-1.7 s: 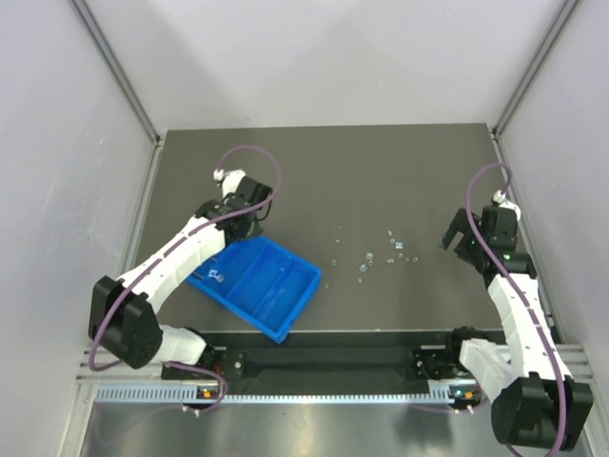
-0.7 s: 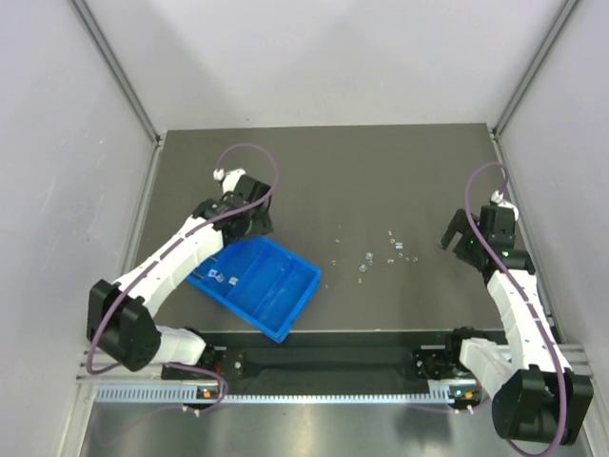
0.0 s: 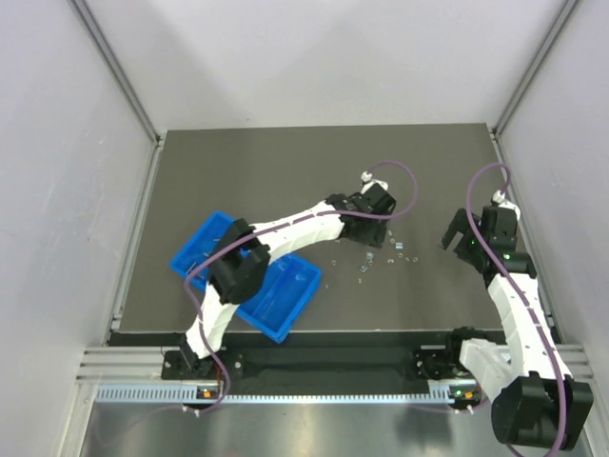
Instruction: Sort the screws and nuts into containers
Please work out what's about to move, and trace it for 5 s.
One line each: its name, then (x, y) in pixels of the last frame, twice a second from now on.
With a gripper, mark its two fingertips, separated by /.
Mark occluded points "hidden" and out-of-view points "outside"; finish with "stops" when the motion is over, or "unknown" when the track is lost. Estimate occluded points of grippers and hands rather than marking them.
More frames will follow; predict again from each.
square metal nut: (369, 256) hidden hidden hidden hidden hidden hidden (240, 259) hidden hidden hidden
robot's left gripper: (351, 234)/(375, 242) (359, 245)/(379, 253) (361, 252)/(375, 257) (365, 254)/(370, 256) (315, 211)/(321, 211) (241, 245)/(247, 243) (235, 254)/(252, 248) (304, 220)/(328, 220) (351, 254)/(369, 263) (354, 259)/(369, 270) (357, 262)/(367, 270)

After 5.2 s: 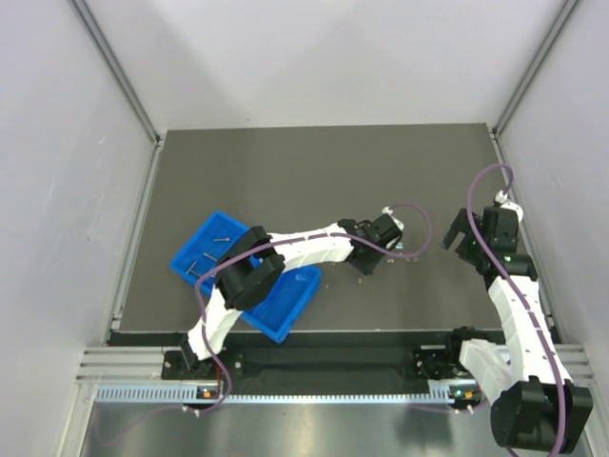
square metal nut: hidden hidden (358, 257) (359, 257) (360, 257) hidden hidden hidden hidden hidden (245, 266)
robot's left gripper: (361, 267)/(365, 270) (357, 262)/(361, 264) (341, 247)/(344, 247) (299, 224)/(309, 225) (346, 248)/(363, 255) (347, 252)/(365, 253) (347, 257)/(363, 256) (355, 256)/(360, 255) (318, 223)/(323, 222) (233, 250)/(237, 247) (226, 259)/(244, 247)
robot's right gripper: (447, 239)/(479, 256) (447, 239)/(479, 256) (447, 239)/(479, 256) (446, 241)/(477, 258) (446, 240)/(478, 257) (445, 241)/(477, 258) (442, 242)/(474, 258) (441, 242)/(473, 258) (432, 236)/(462, 251) (421, 234)/(450, 247) (402, 230)/(434, 238)

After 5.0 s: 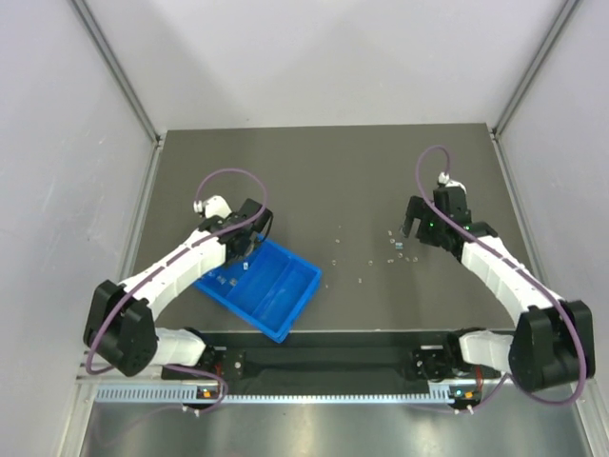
square metal nut: (399, 246) (399, 246) hidden hidden hidden hidden hidden (245, 268) stops
robot's left gripper: (226, 258)/(245, 245) (220, 232)/(252, 216) (222, 234)/(254, 219) (222, 235)/(254, 220) (221, 236)/(253, 220) (166, 234)/(188, 205) (156, 229)/(182, 201) (146, 232)/(176, 205) (179, 219)/(210, 202) (186, 213)/(217, 200) (186, 214)/(216, 200)
robot's right gripper: (402, 229)/(433, 238) (390, 234)/(415, 236) (392, 241)/(412, 242) (395, 244)/(407, 244) (398, 246)/(399, 246) (286, 188)/(288, 188) (245, 246)/(246, 245) (229, 254)/(251, 235) (346, 181)/(381, 179) (410, 246)/(437, 252) (412, 250)/(427, 254)

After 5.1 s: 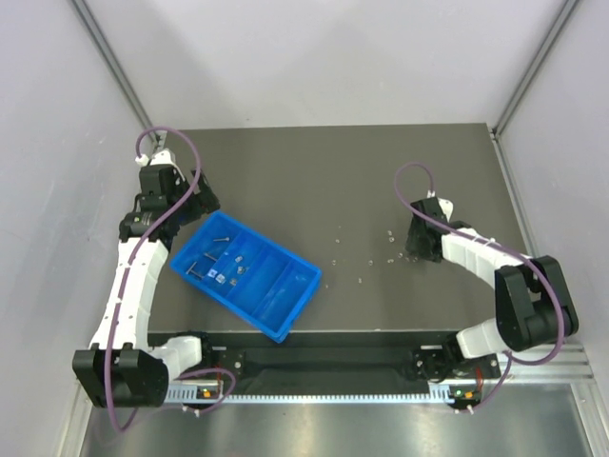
small hex nut: (415, 259) (414, 261) (414, 261) (414, 262) (414, 268) (414, 270) hidden (414, 272) hidden hidden hidden
robot's right gripper: (412, 252)/(427, 256) (415, 254)/(423, 257) (412, 255)/(422, 258) (414, 256)/(420, 258) (414, 260)/(417, 261) (383, 234)/(390, 235) (407, 271)/(424, 275) (405, 266)/(419, 270) (407, 266)/(417, 269) stops

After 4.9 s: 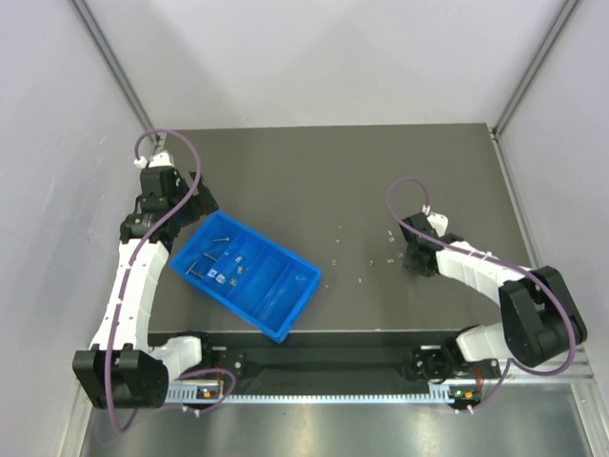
robot's left gripper: (183, 215)/(214, 201) (183, 216)/(214, 202) (183, 216)/(214, 202) (174, 221)/(205, 205) stops
robot's right gripper: (411, 267)/(418, 269) (413, 268)/(416, 269) (400, 260)/(403, 261) (281, 224)/(284, 223) (272, 251)/(275, 250) (259, 261)/(280, 249) (356, 214)/(380, 214) (395, 244)/(413, 246) (393, 246)/(407, 248) (394, 250)/(405, 251) (396, 251)/(406, 253)

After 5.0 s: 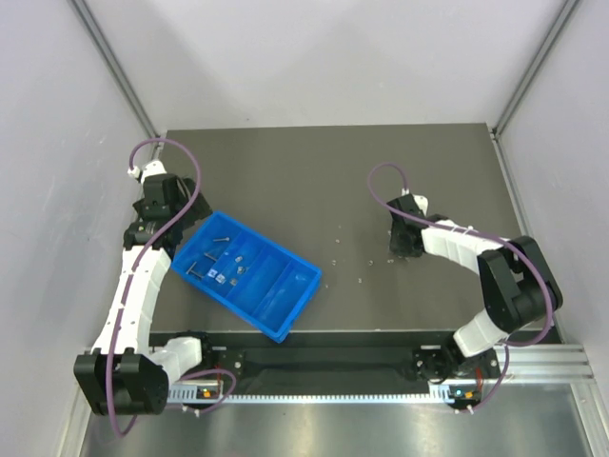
robot's right gripper: (396, 251)/(406, 253) (399, 252)/(403, 253) (401, 256)/(404, 257) (332, 224)/(335, 224) (273, 255)/(276, 253) (261, 265)/(280, 252) (360, 211)/(386, 211) (402, 254)/(424, 254) (399, 250)/(412, 249) (401, 259)/(413, 258) (405, 258)/(410, 258)

